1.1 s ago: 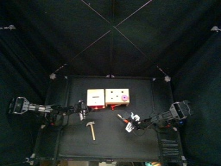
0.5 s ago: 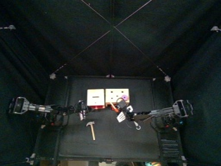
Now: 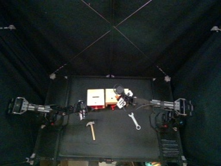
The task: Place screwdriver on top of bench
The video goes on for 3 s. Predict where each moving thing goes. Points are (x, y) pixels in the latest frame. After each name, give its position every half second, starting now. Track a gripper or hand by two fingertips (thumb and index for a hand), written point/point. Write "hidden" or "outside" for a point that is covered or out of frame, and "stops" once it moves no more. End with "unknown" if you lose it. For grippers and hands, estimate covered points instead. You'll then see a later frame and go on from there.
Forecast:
red-handled screwdriver: (116, 95) (117, 86) (116, 90) stops
right gripper: (117, 98)/(119, 95) (118, 88)/(119, 85) (117, 91)/(118, 89) stops
human hand: outside (146, 165)/(145, 160) (144, 165)/(141, 159) (142, 165)/(139, 159) stops

